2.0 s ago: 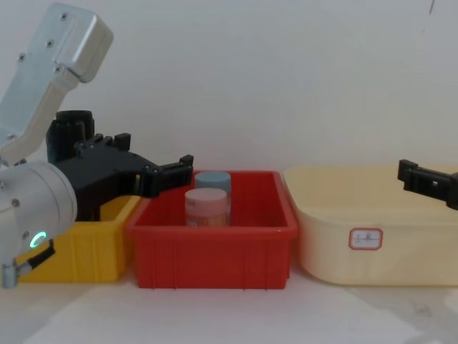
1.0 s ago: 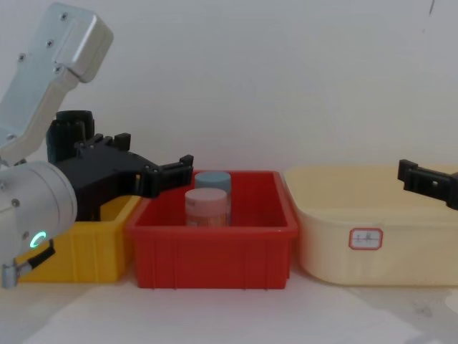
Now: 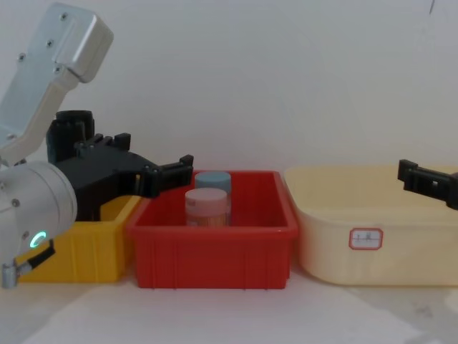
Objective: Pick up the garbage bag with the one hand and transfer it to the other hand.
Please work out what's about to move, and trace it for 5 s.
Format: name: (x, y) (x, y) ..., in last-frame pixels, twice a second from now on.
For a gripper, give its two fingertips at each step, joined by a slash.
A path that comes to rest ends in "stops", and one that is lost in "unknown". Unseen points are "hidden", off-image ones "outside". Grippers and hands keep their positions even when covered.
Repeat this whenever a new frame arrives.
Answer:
robot's left gripper: (132, 137)/(192, 161) (133, 137)/(192, 161) (121, 137)/(182, 157) (45, 149)/(111, 162) outside/(44, 174) outside/(17, 179) outside/(11, 188) outside/(29, 196) (11, 172)/(74, 179) (30, 161)/(92, 171) (24, 161)/(85, 172)

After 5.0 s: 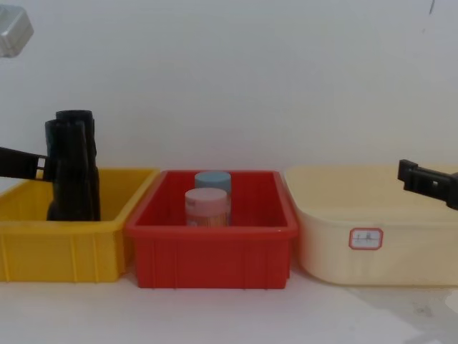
black garbage bag roll: (71, 191) (68, 191) (67, 190) (66, 189) (69, 189) (75, 189) (80, 189) stops
robot's left gripper: (24, 161)/(85, 172) (21, 171)/(82, 181) (21, 177)/(81, 186) (16, 185)/(75, 197) (44, 179)/(99, 190) (66, 182)/(118, 189) (71, 185)/(122, 191) (81, 187)/(115, 191) (86, 188)/(110, 191) stops
robot's right gripper: (401, 165)/outside (401, 165)/outside (401, 165)/outside (401, 165)/outside (401, 165)/outside (401, 165)/outside (401, 165)/outside (401, 165)/outside (401, 165)/outside (401, 165)/outside (376, 142)/(436, 132)

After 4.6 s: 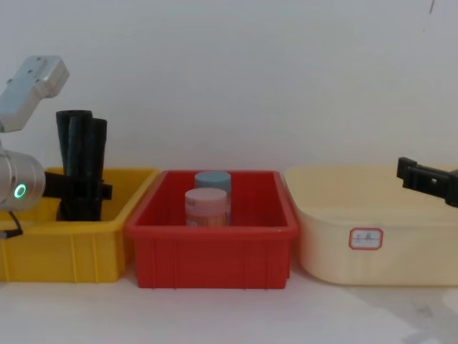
pink-lidded toothpick jar: (208, 225) (208, 225) (208, 225) (208, 225) (208, 225) (208, 225) (208, 225) (208, 225) (208, 225) (210, 223) (221, 214)
robot's right gripper: (400, 162)/outside (364, 135)/(422, 125) (294, 121)/(341, 118) (238, 133)/(282, 130) (190, 153)/(235, 144) (167, 175)/(212, 161) (176, 198)/(219, 179) (184, 208)/(225, 187) (184, 214)/(226, 195) (187, 213)/(222, 198) (191, 211)/(219, 200)

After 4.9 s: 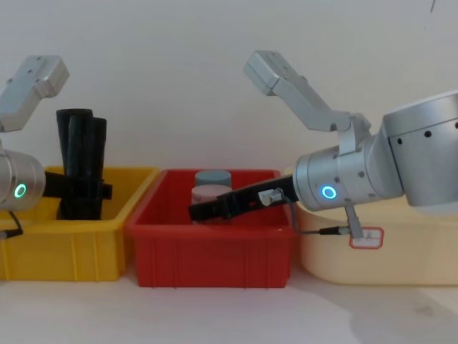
pink-lidded toothpick jar: (213, 221) (253, 187) (293, 152) (333, 117) (417, 114) hidden hidden hidden hidden hidden hidden
robot's right gripper: (191, 211)/(219, 200) (195, 191)/(223, 181) (240, 130)/(271, 121) (313, 104)/(347, 94) (395, 101)/(434, 89) outside outside outside outside outside outside

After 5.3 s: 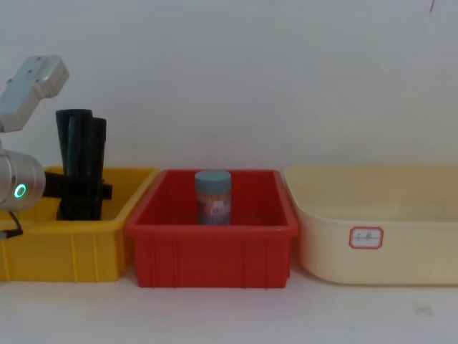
black garbage bag roll: (82, 189) (82, 189) (84, 161) (94, 102) (108, 50) (133, 30) (158, 10) (171, 3) (176, 7) (181, 5) (195, 4)
robot's left gripper: (87, 189)/(109, 191) (87, 189)/(109, 191) (87, 164)/(109, 166) (93, 95)/(114, 97) (121, 60)/(140, 61) (162, 32)/(179, 32) (186, 3)/(202, 2) outside (194, 7)/(209, 4) (197, 7)/(212, 4) (212, 3)/(226, 0)
robot's right gripper: outside outside (454, 121)/outside (453, 122)/outside (442, 112)/outside (416, 94)/outside (400, 81)/(443, 61) (385, 78)/(427, 58) (356, 67)/(392, 49) (332, 58)/(363, 41) (295, 49)/(326, 34)

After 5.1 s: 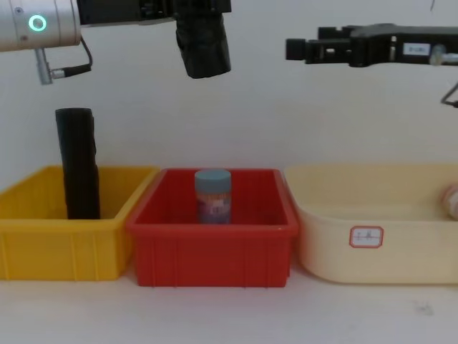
black garbage bag roll: (198, 4) (211, 7) (218, 11) (218, 19) (214, 36) (213, 50) (218, 52) (219, 52) (216, 52) (214, 54) (213, 58)
robot's left gripper: (215, 4)/(229, 1) (231, 10)/(244, 8) (239, 12)/(252, 11) (238, 20)/(250, 18) (232, 42)/(244, 42) (233, 56)/(245, 58) (240, 56)/(251, 59) (240, 56)/(252, 59) (238, 56)/(249, 58) (235, 59)/(247, 61) (234, 62)/(246, 65)
robot's right gripper: (287, 47)/(318, 33) (242, 22)/(269, 14) (219, 20)/(245, 15) (221, 16)/(246, 13) outside outside outside outside outside outside outside

